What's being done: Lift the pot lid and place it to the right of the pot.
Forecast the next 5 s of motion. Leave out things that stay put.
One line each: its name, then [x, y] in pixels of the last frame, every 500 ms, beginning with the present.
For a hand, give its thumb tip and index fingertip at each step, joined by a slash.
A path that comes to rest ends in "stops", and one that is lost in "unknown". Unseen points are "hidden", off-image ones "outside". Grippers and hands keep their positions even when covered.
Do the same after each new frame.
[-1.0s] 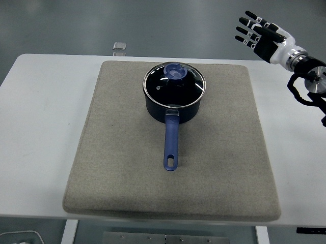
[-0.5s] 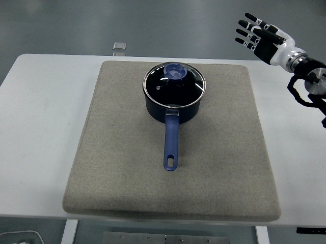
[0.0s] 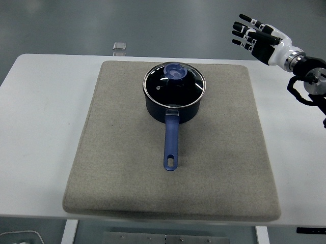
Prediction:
glass pot lid with blue knob: [174, 85] [174, 85] [174, 85] [174, 85] [174, 85] [174, 85] [175, 85] [175, 86] [175, 81] [186, 69] [222, 63]
black and white robot hand: [234, 26]/[240, 16] [219, 29]/[223, 8] [201, 43]/[196, 13] [191, 70]/[173, 39] [190, 81]/[164, 57] [186, 83]/[164, 65] [186, 83]/[165, 66] [186, 82]/[165, 66] [185, 77]/[165, 61] [195, 65]/[178, 47] [229, 60]/[215, 41]

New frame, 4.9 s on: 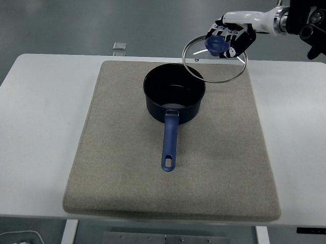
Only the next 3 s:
glass pot lid with blue knob: [215, 59] [243, 73] [234, 93] [228, 100] stops
black and white robot hand: [222, 56]/[207, 37] [250, 70]/[237, 52] [239, 91]/[228, 74] [237, 98]/[226, 77] [226, 72]/[219, 47] [223, 47]/[224, 27] [229, 34]/[233, 21]

